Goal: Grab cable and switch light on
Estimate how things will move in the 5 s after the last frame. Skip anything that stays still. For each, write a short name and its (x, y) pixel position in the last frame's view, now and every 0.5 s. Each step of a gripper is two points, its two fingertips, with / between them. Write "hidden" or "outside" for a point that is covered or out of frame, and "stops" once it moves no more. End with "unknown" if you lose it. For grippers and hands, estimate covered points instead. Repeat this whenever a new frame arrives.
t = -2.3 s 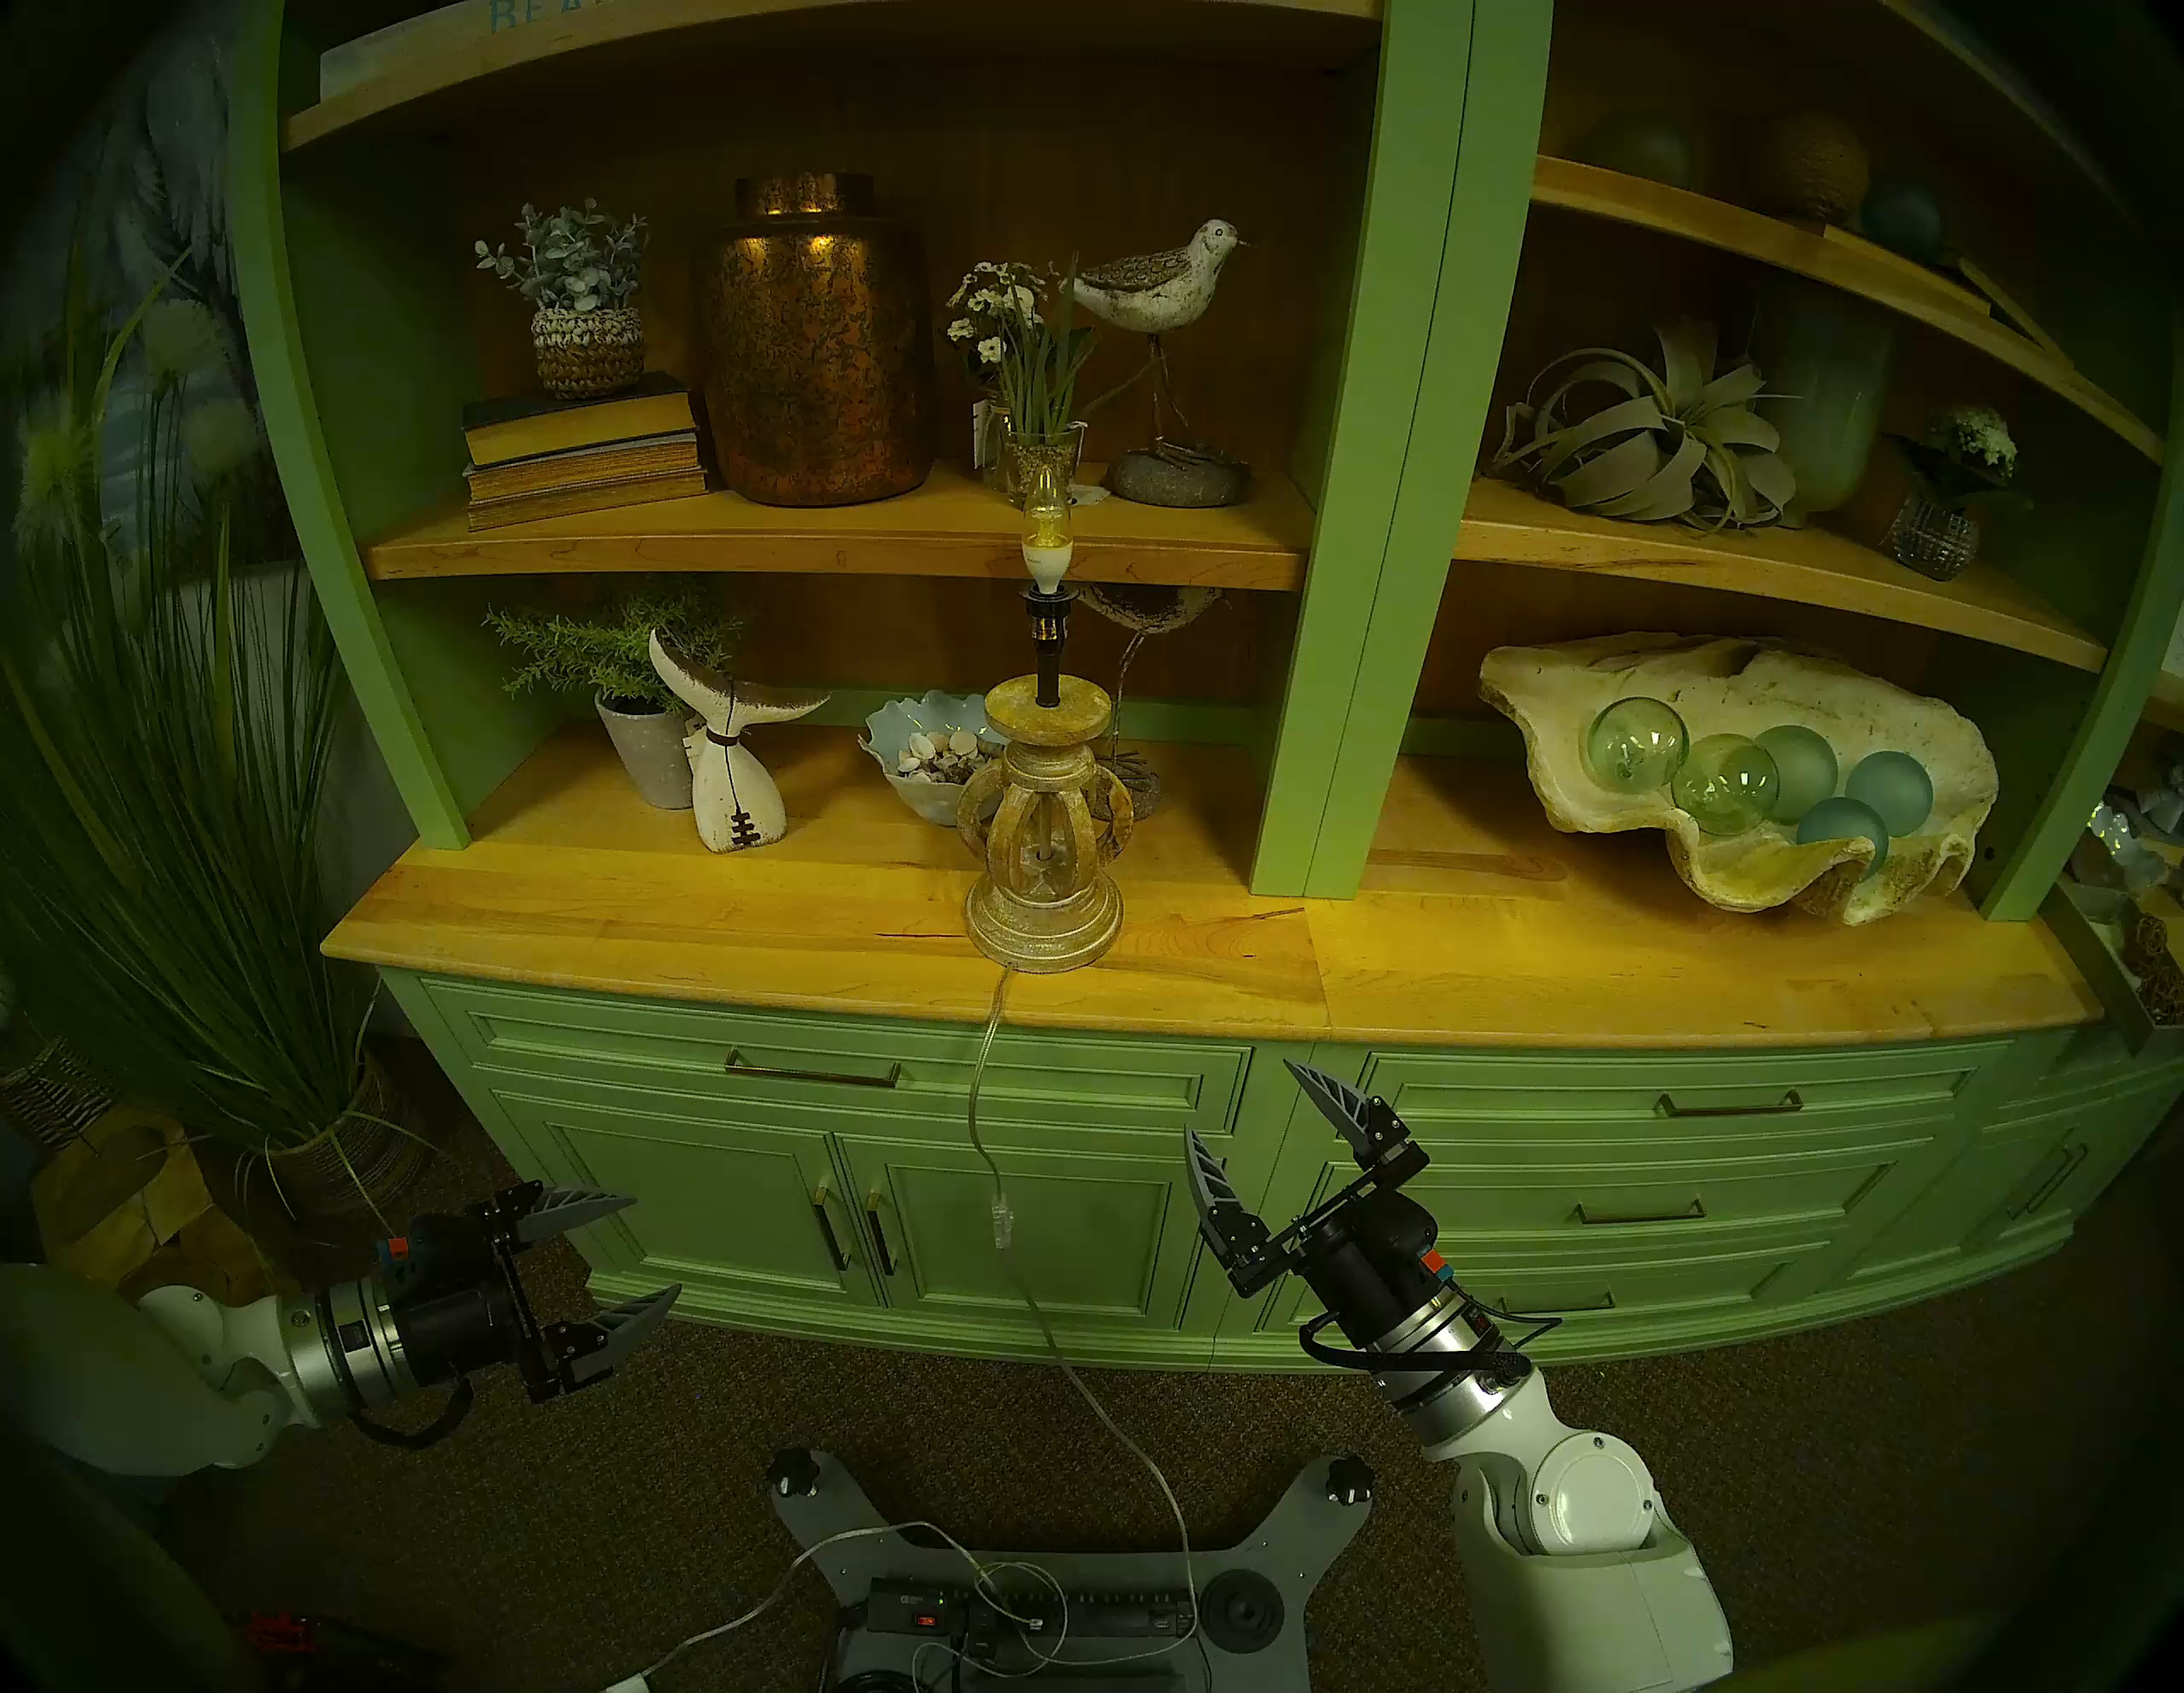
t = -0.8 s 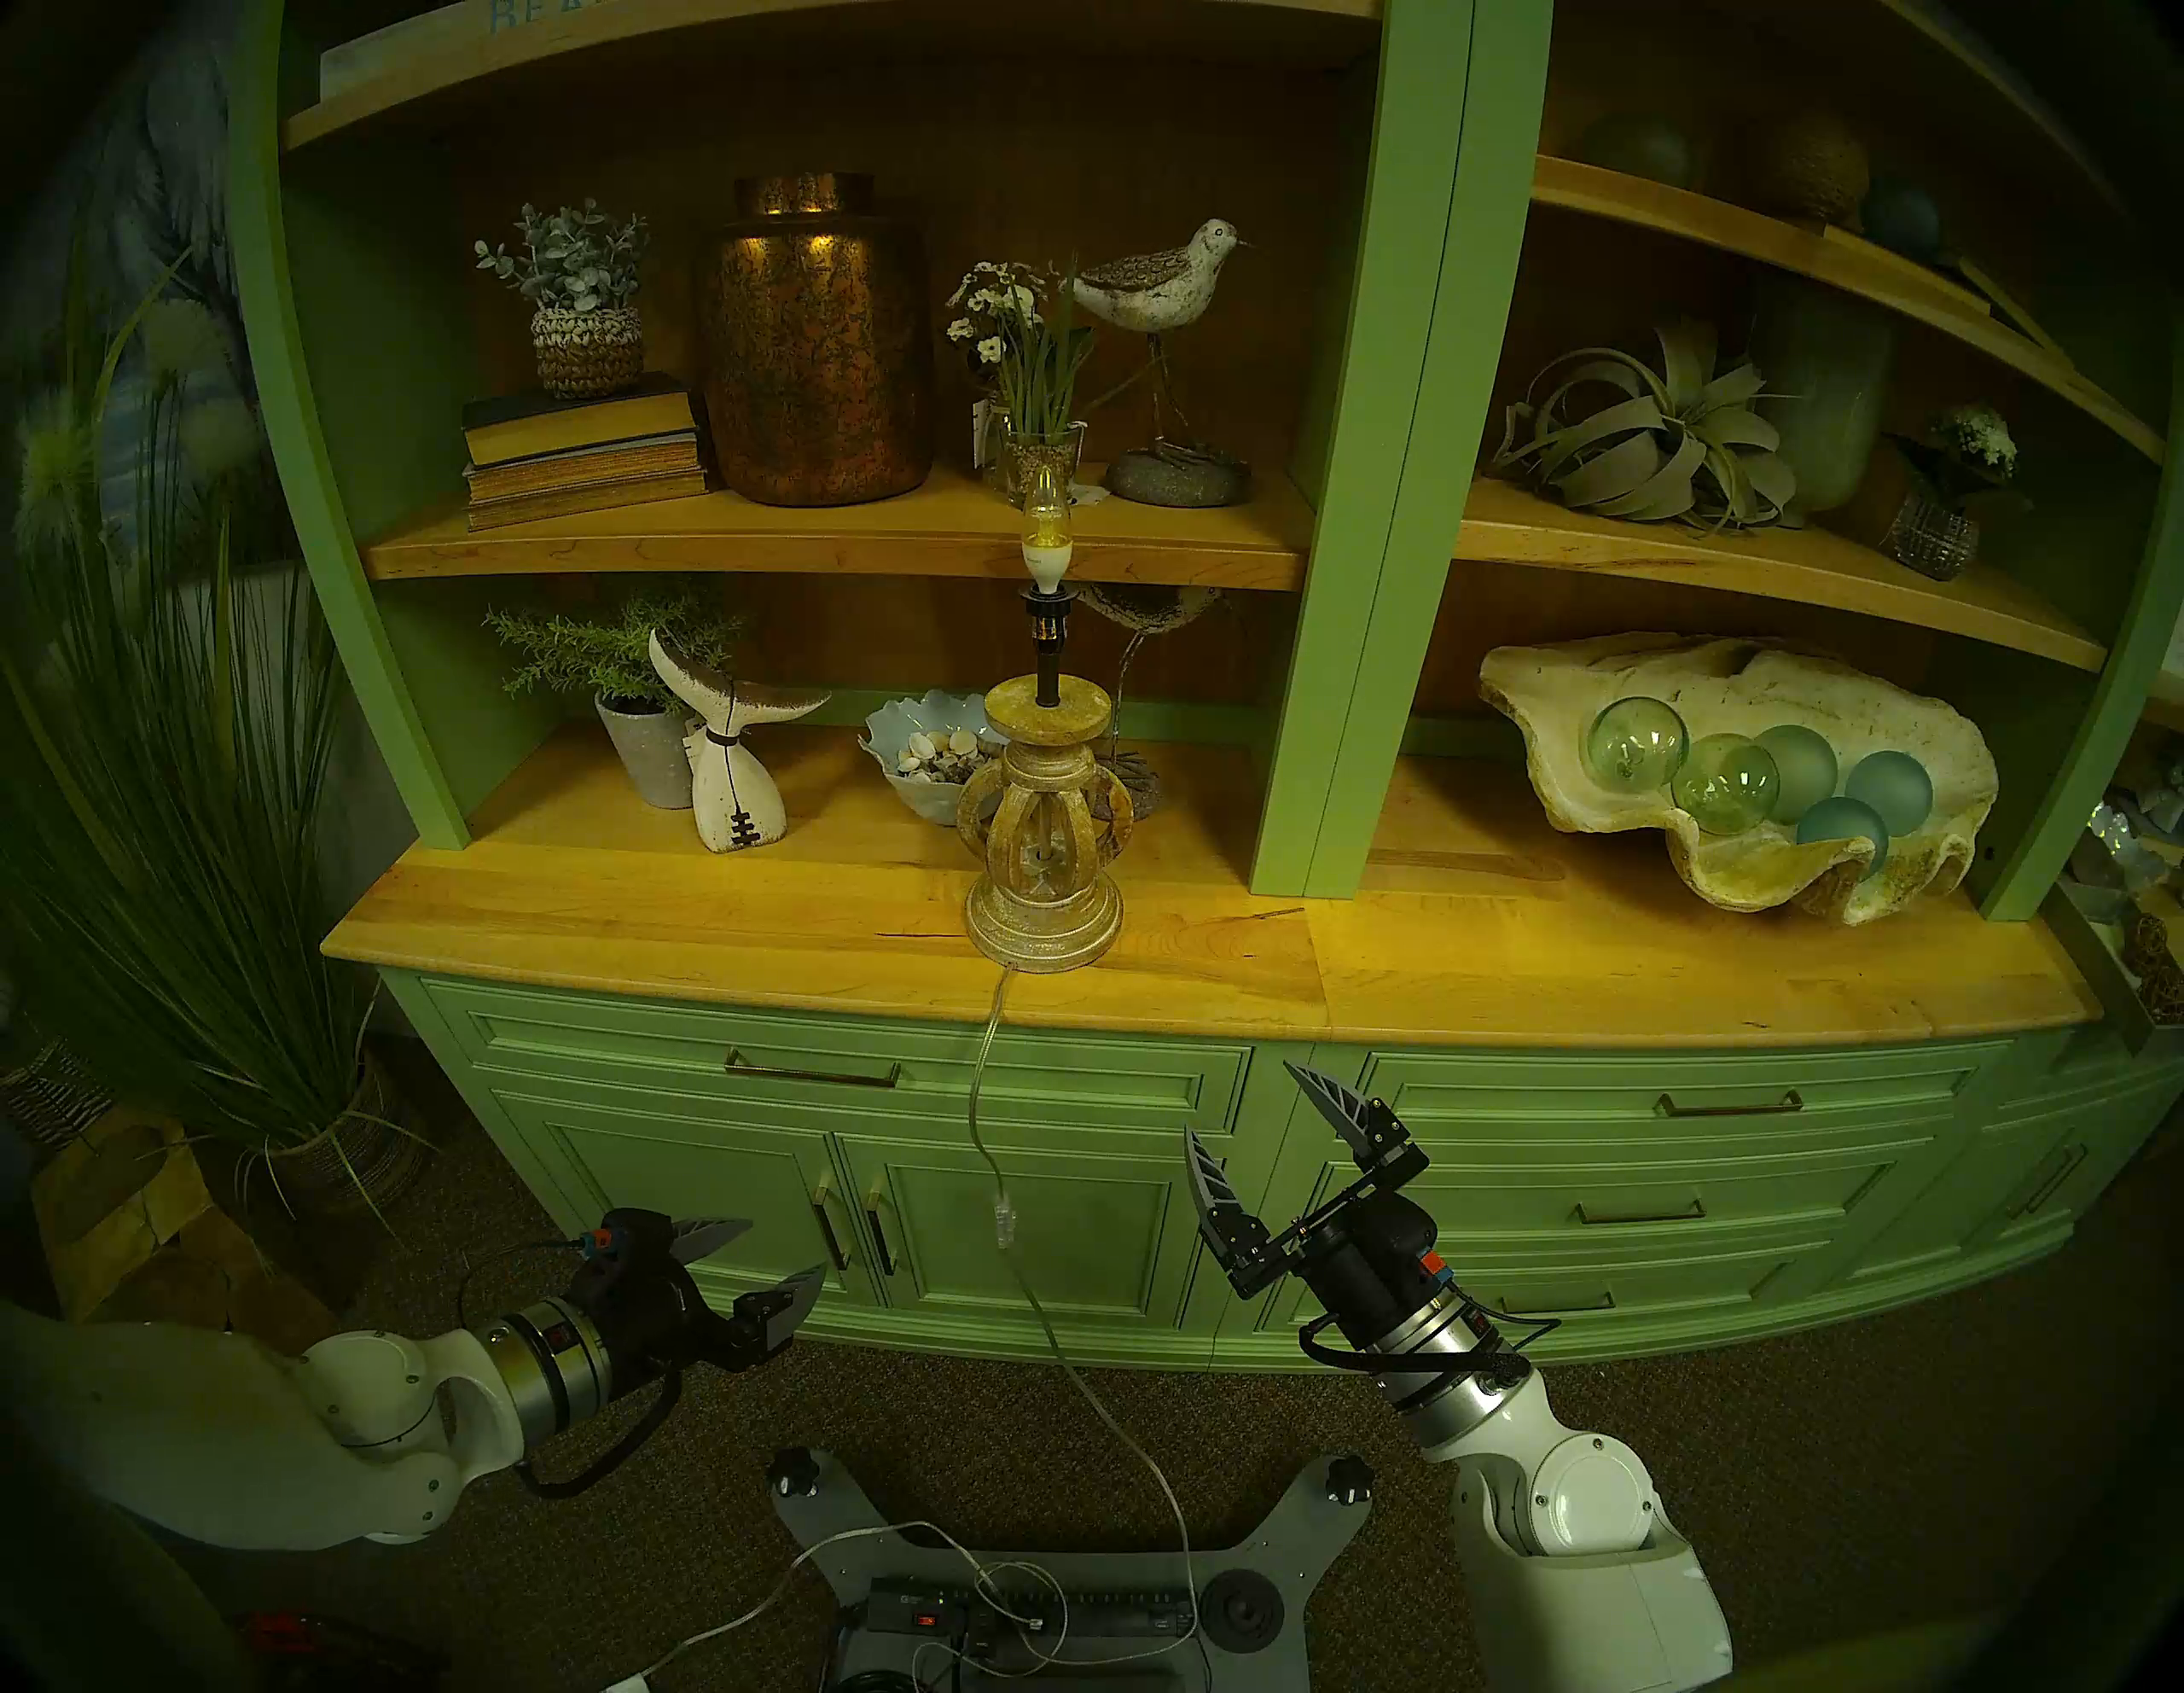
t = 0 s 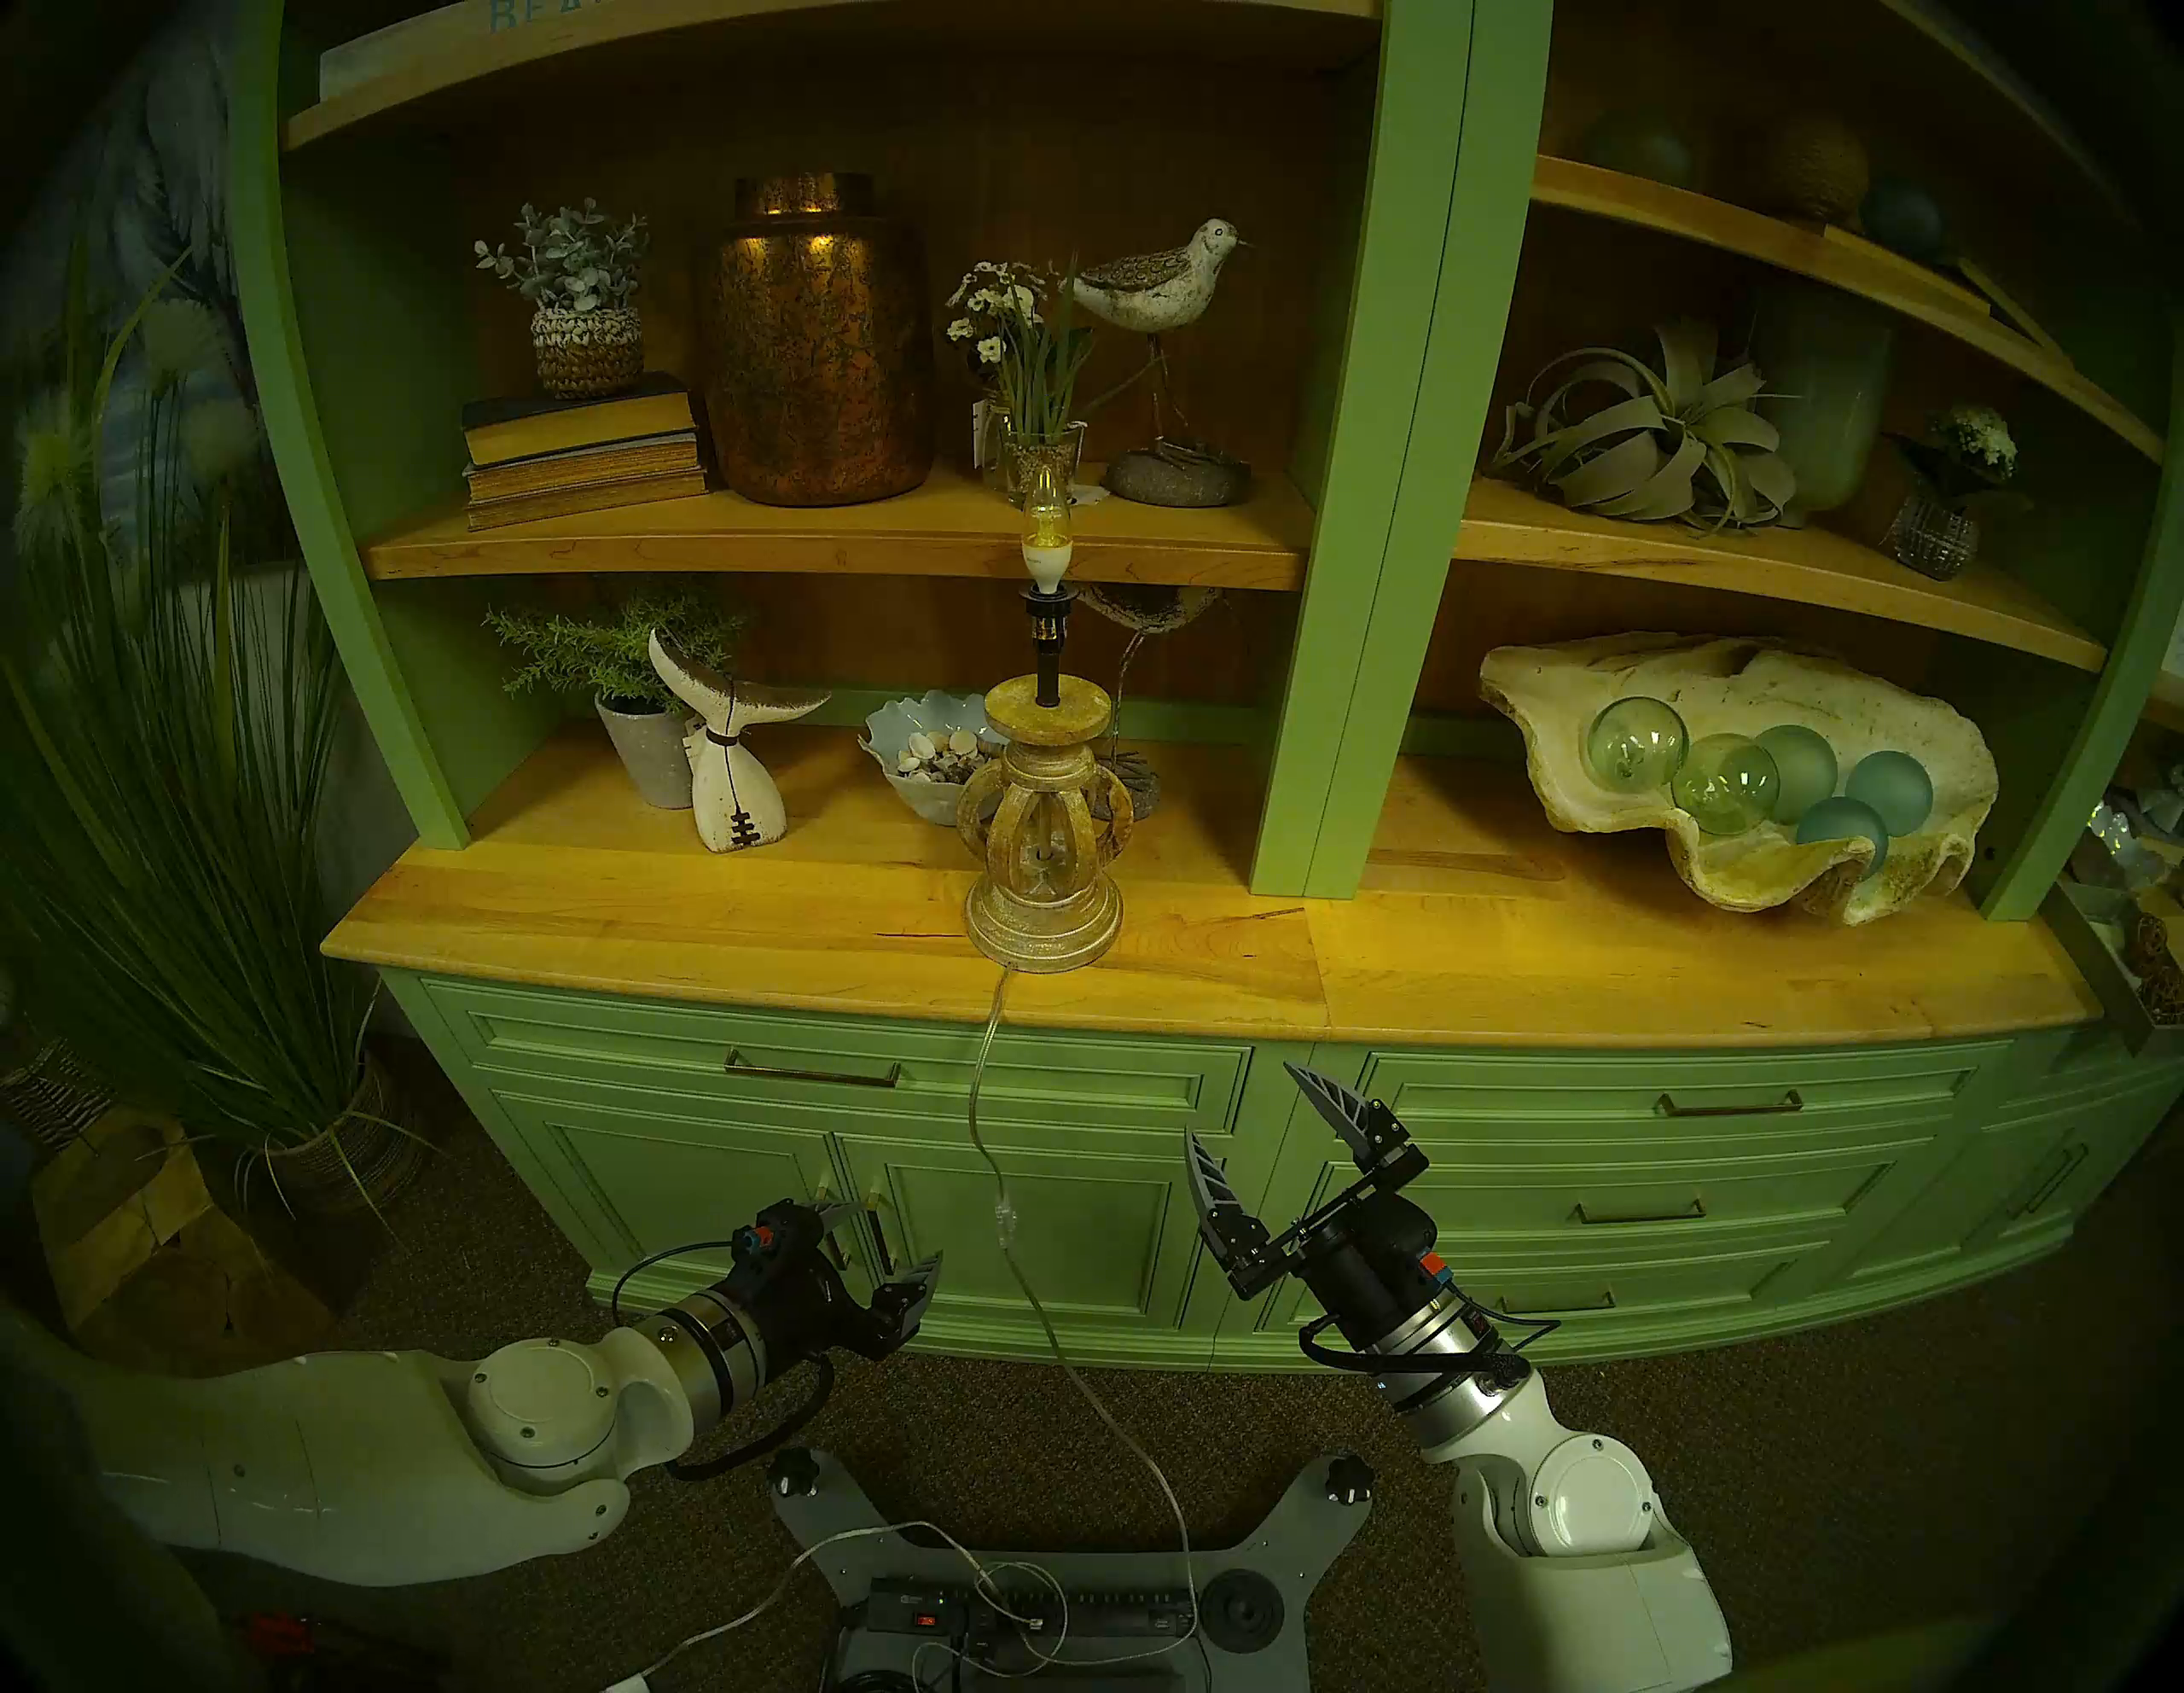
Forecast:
lamp cable with inline switch: (1034, 1304) (1034, 1304) (1034, 1304) (1034, 1304) (1034, 1304) (1034, 1304) (1030, 1303) (1039, 1299) (1062, 1286) (1029, 1265) (1012, 1242)
robot's left gripper: (828, 1227)/(905, 1275) (883, 1215)/(961, 1256) (929, 1209)/(1009, 1237) (964, 1195)/(1046, 1225) (950, 1187)/(1031, 1220) (924, 1182)/(1004, 1212) (929, 1174)/(1013, 1199) (984, 1194)/(989, 1196) (990, 1168)/(993, 1170) (906, 1124)/(908, 1126) (890, 1111)/(892, 1113)

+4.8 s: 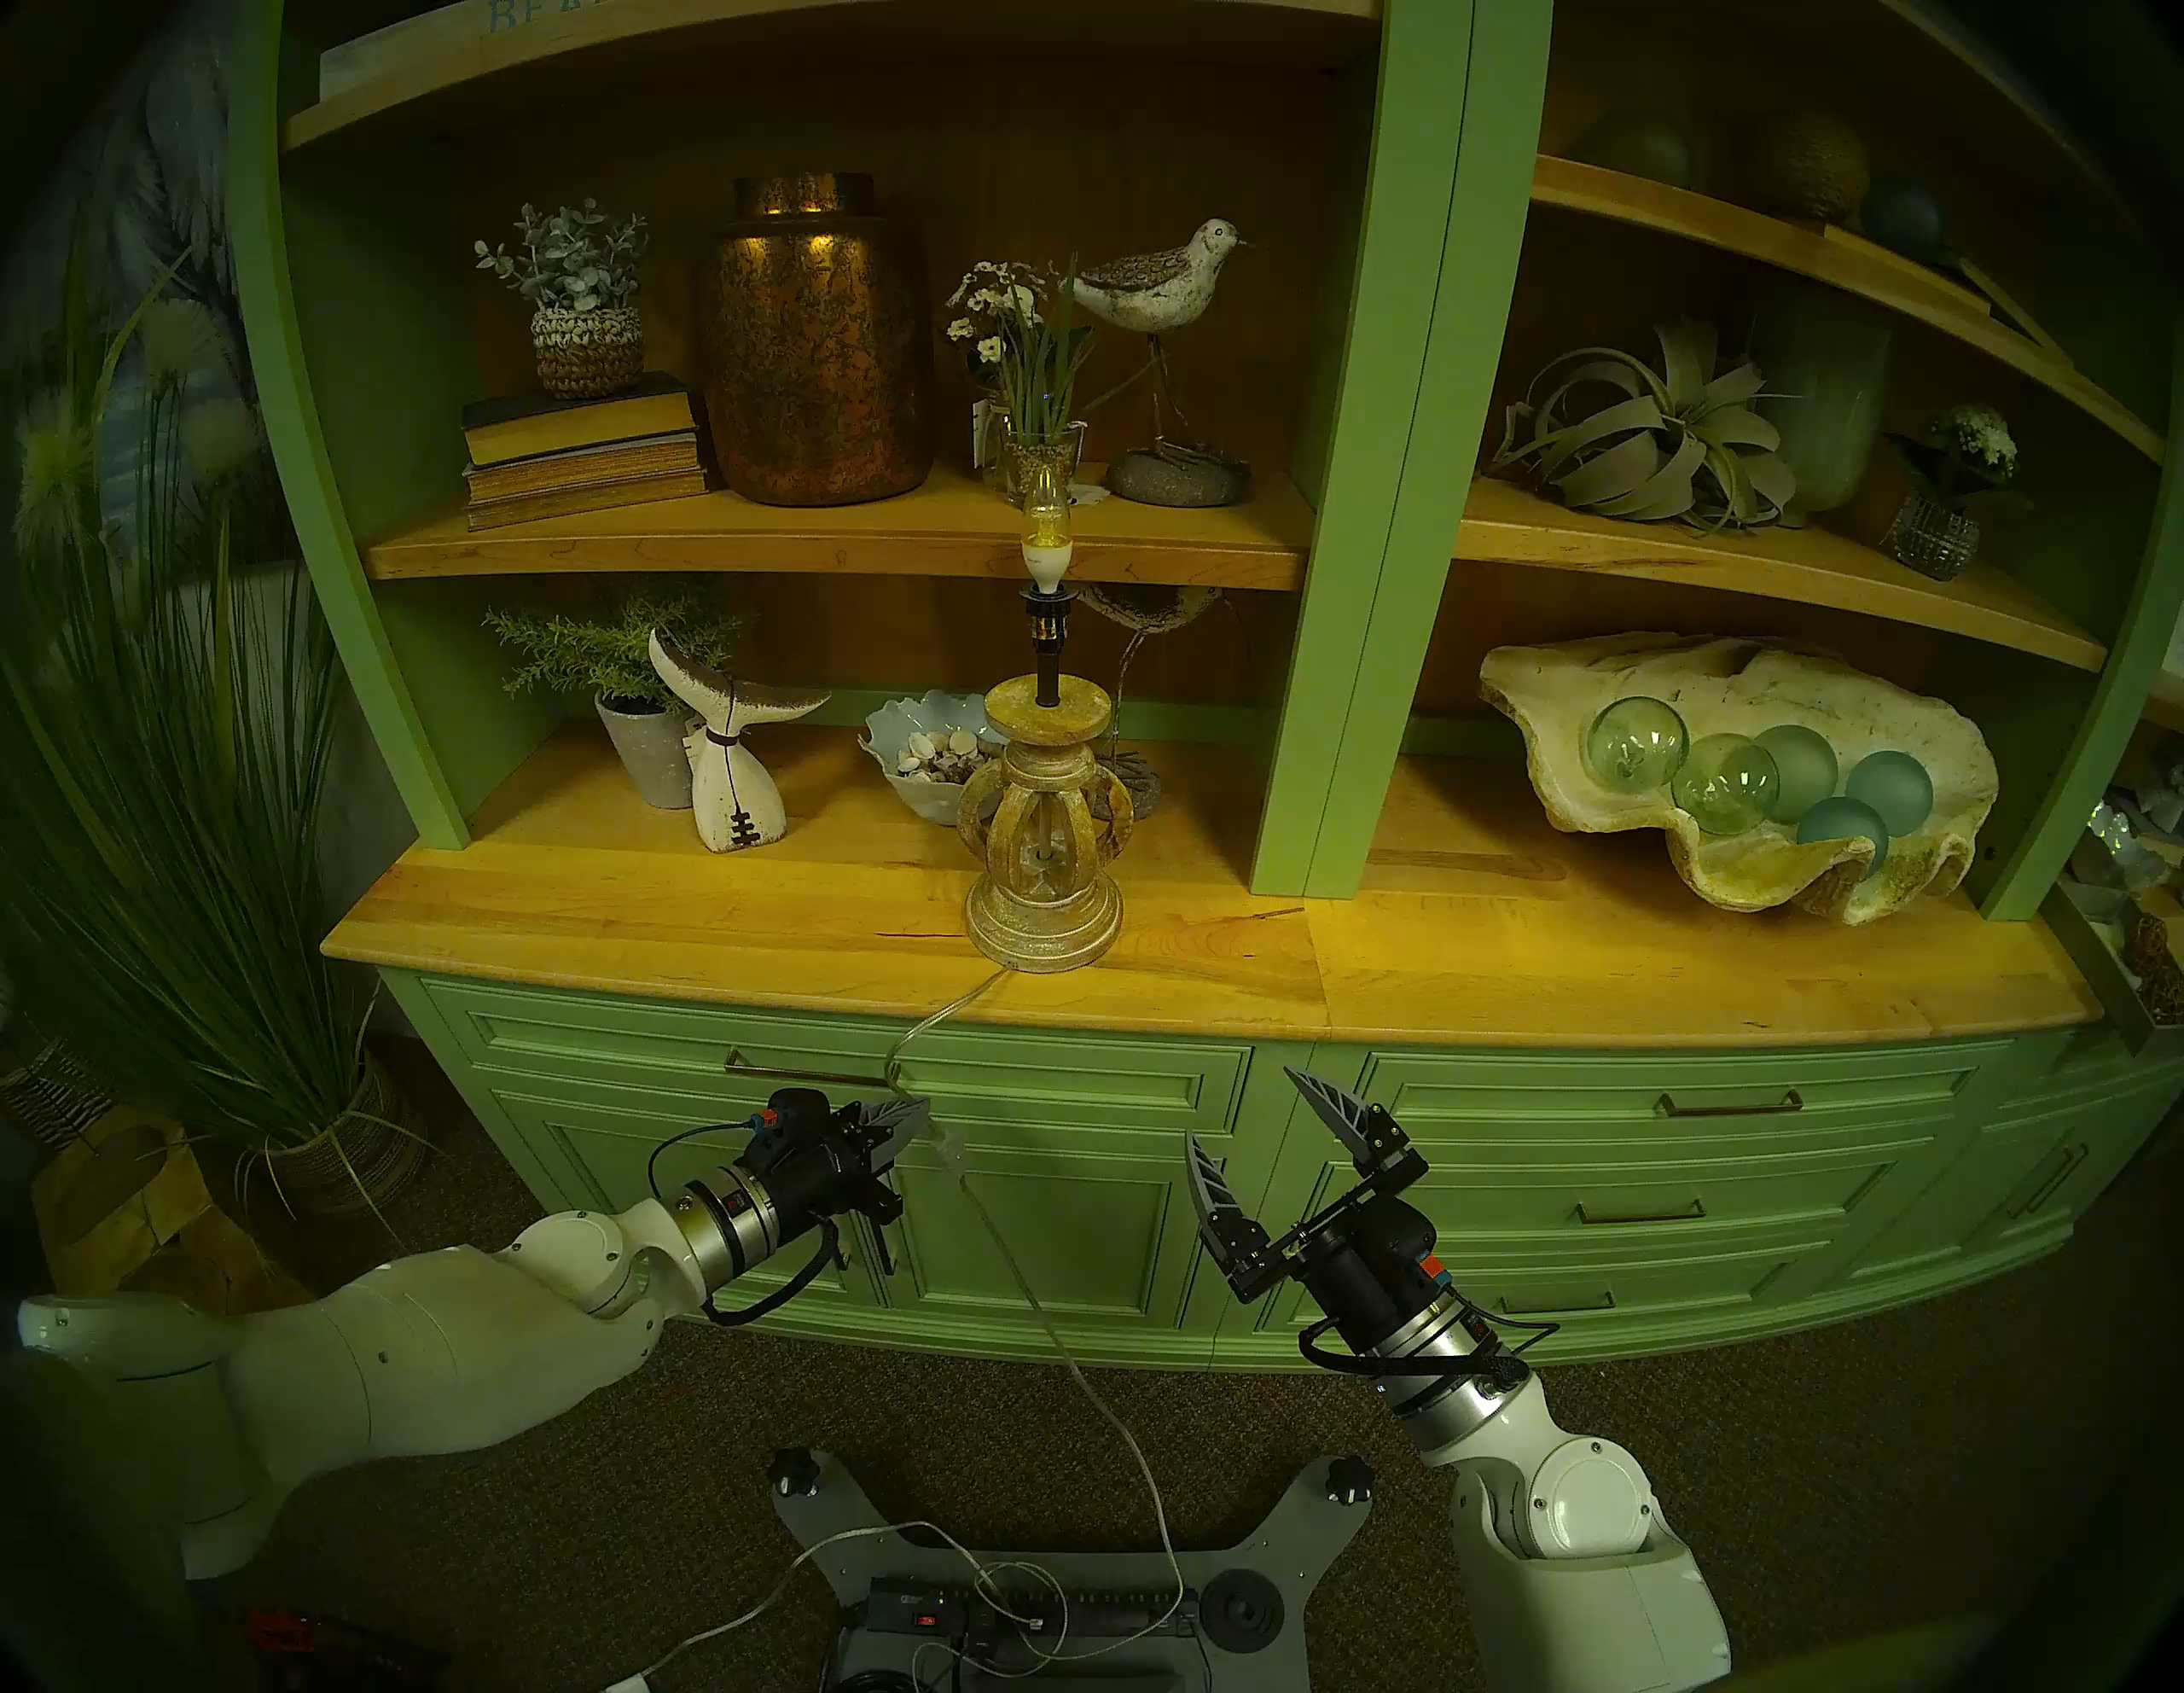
lamp cable with inline switch: (1010, 1253) (1016, 1227) (992, 1218) (936, 1213) (906, 1223) (917, 1220) (960, 1227) stops
robot's left gripper: (892, 1120)/(895, 1121) (896, 1090)/(898, 1092) (869, 1071)/(870, 1073) (850, 1055)/(850, 1057) (831, 1064)/(831, 1066) (842, 1064)/(842, 1066) (891, 1076)/(891, 1079) stops

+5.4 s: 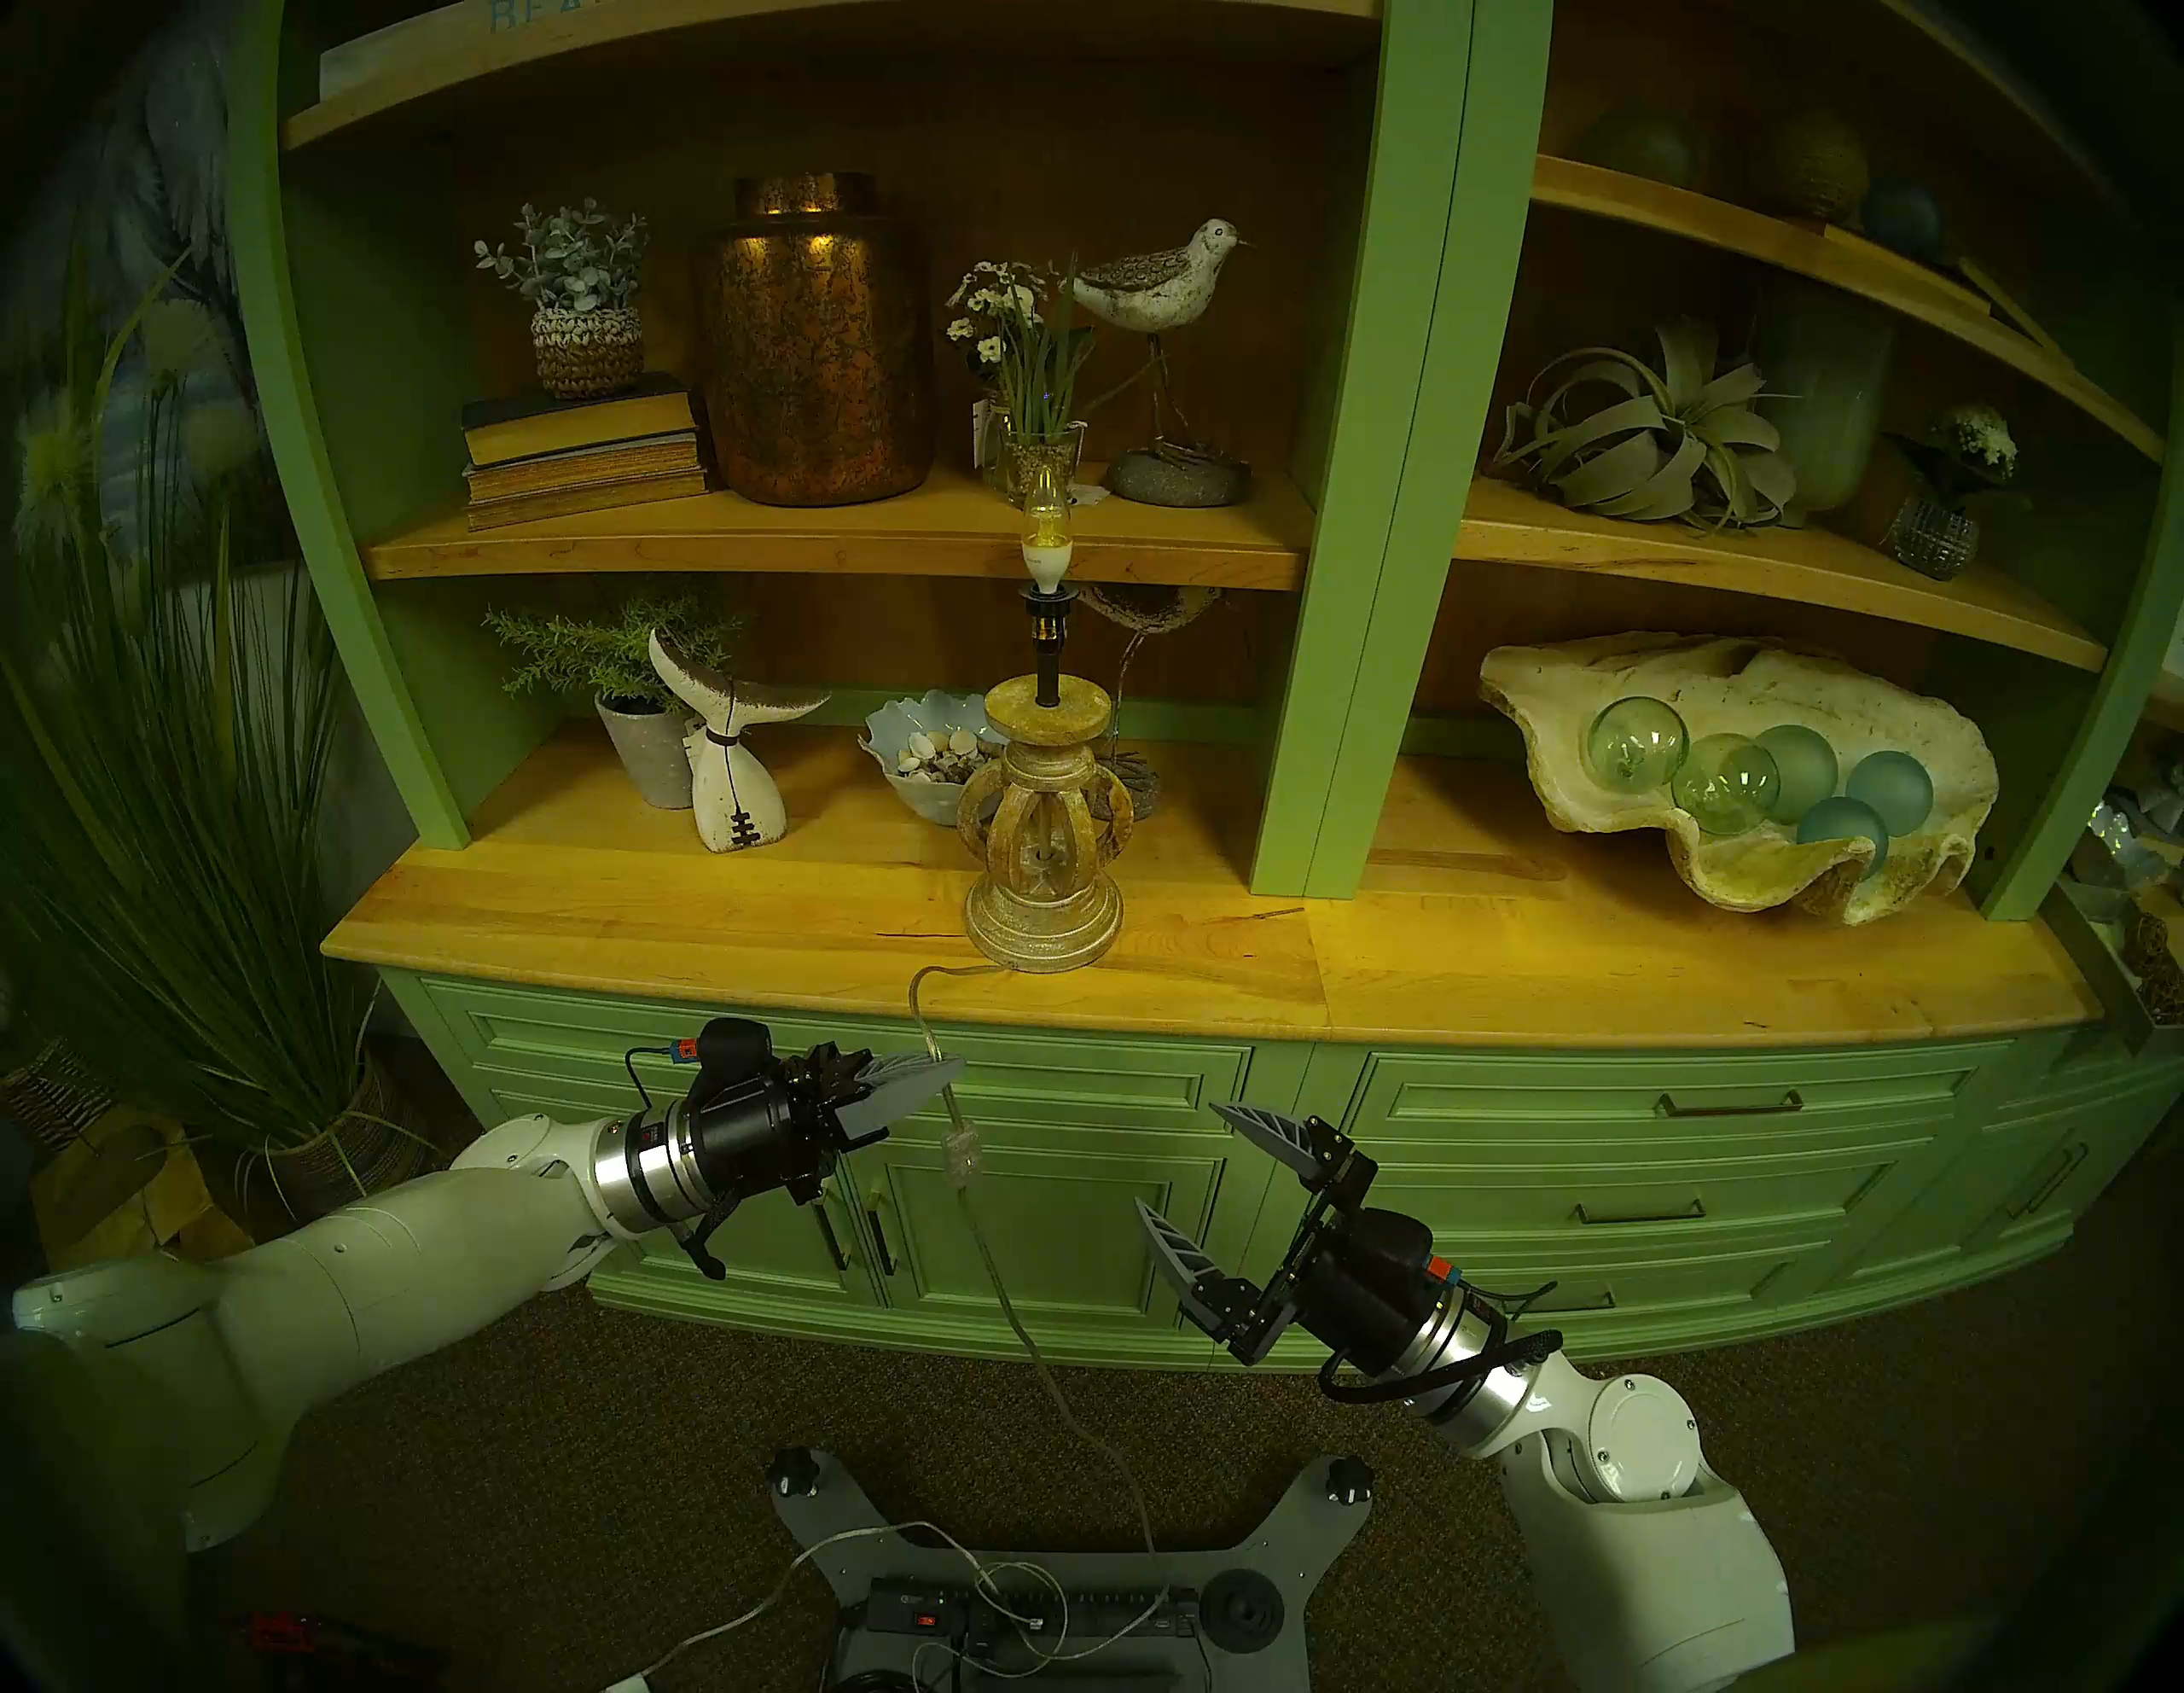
robot's right gripper: (1260, 1152)/(1195, 1245) (1118, 1127)/(1057, 1214) (1051, 1139)/(1000, 1220) (1101, 1141)/(1068, 1213) (1060, 1157)/(1039, 1230) (1026, 1140)/(1009, 1216) (1020, 1135)/(1002, 1209) (1008, 1126)/(987, 1199) (1007, 1144)/(992, 1210) (1008, 1164)/(1003, 1184) (1018, 1139)/(999, 1214)

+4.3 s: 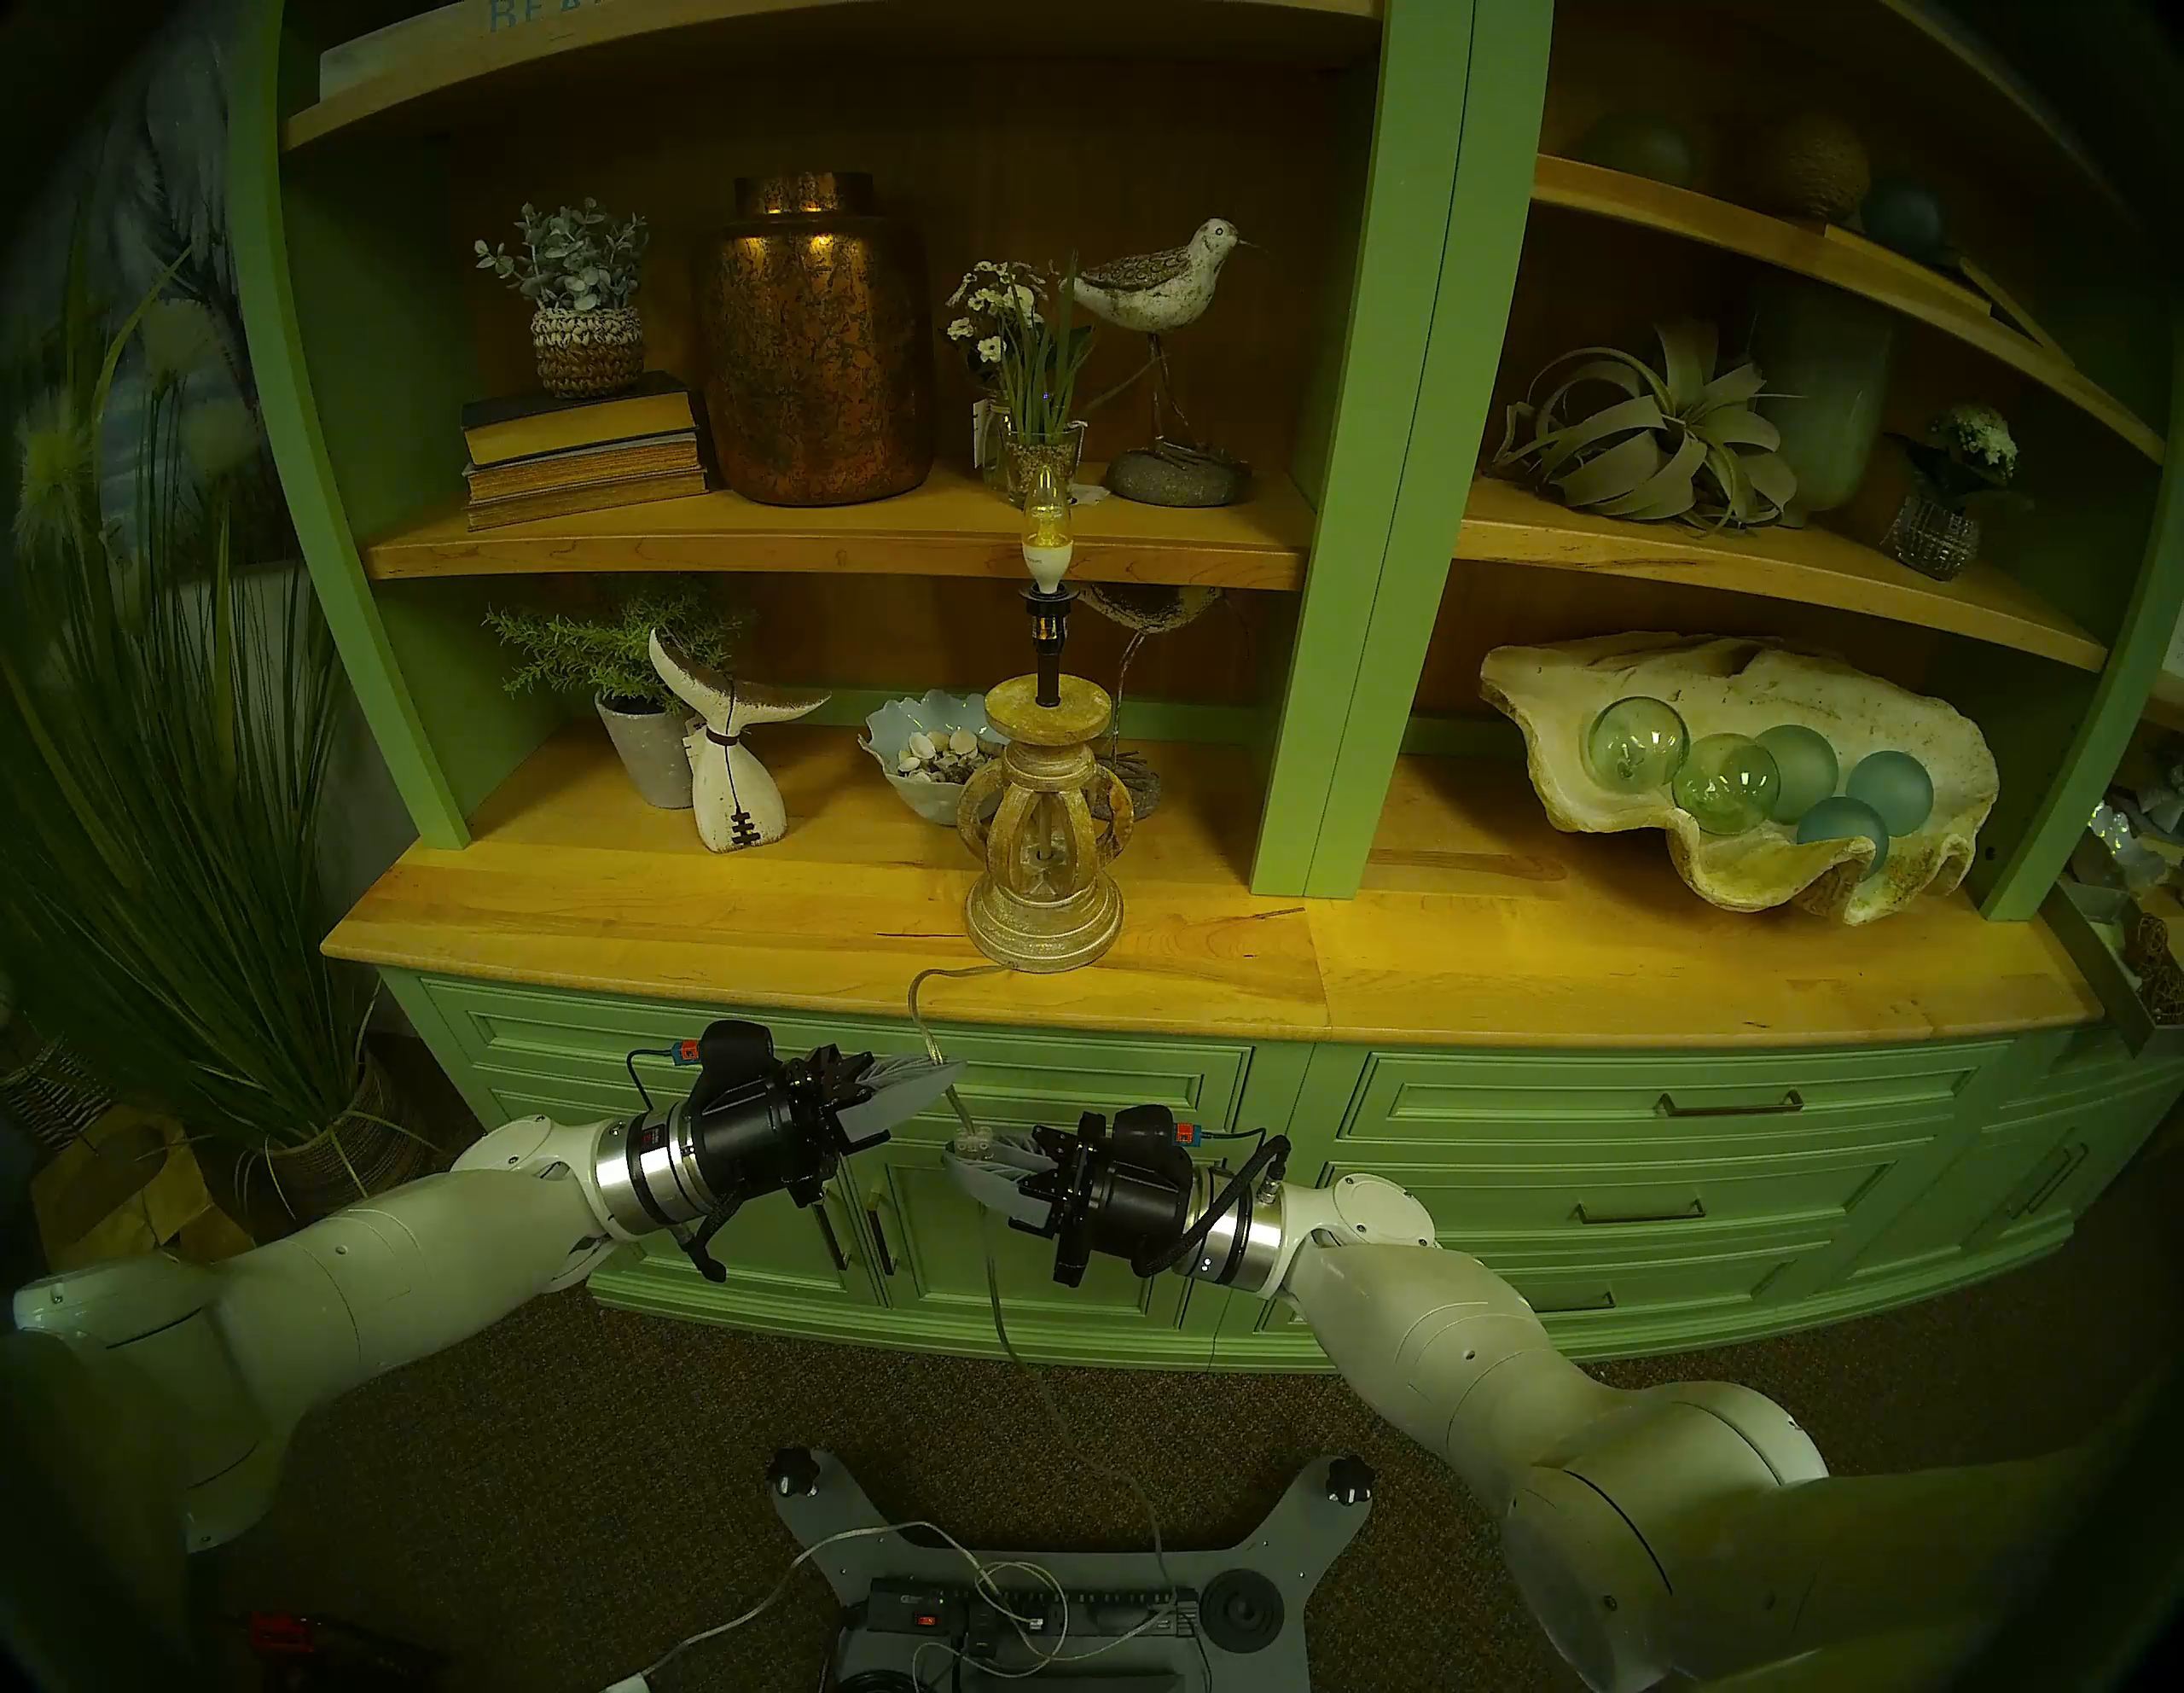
lamp cable with inline switch: (986, 1229) (986, 1229) (986, 1230) (986, 1232) (990, 1236) (979, 1260) (967, 1281) (1003, 1300) stops
robot's left gripper: (900, 1077)/(900, 1080) (900, 1077)/(900, 1079) (900, 1077)/(900, 1079) (900, 1077)/(900, 1079) (901, 1078)/(900, 1080) (902, 1053)/(899, 1110) (870, 1095)/(867, 1163) (769, 1102)/(798, 1162) (778, 1010)/(820, 1073) (771, 1027)/(817, 1086) (738, 1084)/(796, 1133)
robot's right gripper: (1007, 1161)/(1000, 1190) (1007, 1172)/(1005, 1178) (1048, 1138)/(1028, 1217) (1135, 1149)/(1103, 1228) (1168, 1173)/(1109, 1249) (1240, 1189)/(1168, 1268) (1269, 1160)/(1191, 1250) (1284, 1136)/(1198, 1238) (1299, 1169)/(1211, 1269) (1341, 1149)/(1248, 1233) (1364, 1138)/(1267, 1212)

